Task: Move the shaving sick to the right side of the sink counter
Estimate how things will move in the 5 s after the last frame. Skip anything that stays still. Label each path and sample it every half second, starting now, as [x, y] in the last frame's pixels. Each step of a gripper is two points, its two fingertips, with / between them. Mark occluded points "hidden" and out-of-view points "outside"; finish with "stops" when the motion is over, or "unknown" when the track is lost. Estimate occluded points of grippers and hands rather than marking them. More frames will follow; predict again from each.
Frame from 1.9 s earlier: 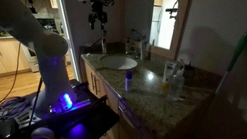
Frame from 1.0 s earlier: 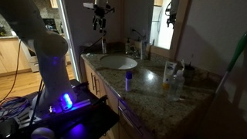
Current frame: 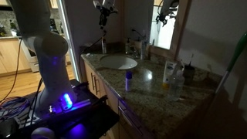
gripper: [102, 29]/[100, 25] [104, 25]/[103, 20] [108, 28]/[110, 24] [110, 30]/[113, 26] [112, 35]/[115, 31] [114, 40]/[117, 37] [114, 42]/[118, 38] [115, 49]/[118, 45] [114, 48]/[117, 45] [114, 46]/[116, 43] [116, 45]/[118, 43]

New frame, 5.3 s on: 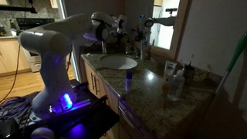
dark shaving razor: [118, 52] [118, 52] [118, 52] [118, 52] [118, 52] [117, 50] [116, 38] [120, 29] [124, 26] [130, 26] [141, 25]
gripper: [117, 48]/[118, 46] [118, 50]/[118, 48] [118, 54]/[118, 51] [119, 53]/[118, 51] [119, 52]/[119, 52] [118, 51]/[118, 50] [117, 38]/[117, 38] [120, 28]/[121, 28] [125, 26]/[126, 26] [128, 27]/[128, 27] [142, 25]/[143, 24]

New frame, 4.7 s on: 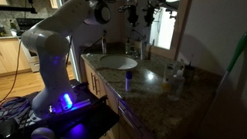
dark shaving razor: [133, 26] [148, 25] [152, 27] [155, 30] [156, 29] [159, 20] [164, 13] [167, 9] [168, 27] [169, 30] [172, 36]
gripper: [134, 27]/[134, 27] [148, 25]/[149, 25] [151, 29]/[152, 29] [154, 32]/[155, 32] [155, 30]/[156, 30] [158, 23]/[158, 23] [167, 12]/[167, 12] [173, 8]/[172, 9] [169, 30]/[168, 31] [171, 32]/[170, 32] [172, 37]/[171, 37]

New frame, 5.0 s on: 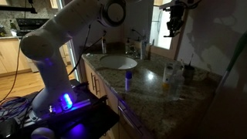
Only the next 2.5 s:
dark shaving razor: [172, 36] [172, 39] [172, 52] [173, 59] [174, 65] [176, 70]
gripper: [172, 37]/[171, 37] [174, 39]/[172, 39] [172, 54]/[171, 54] [174, 61]/[172, 61] [176, 62]/[174, 62] [179, 67]/[174, 65]

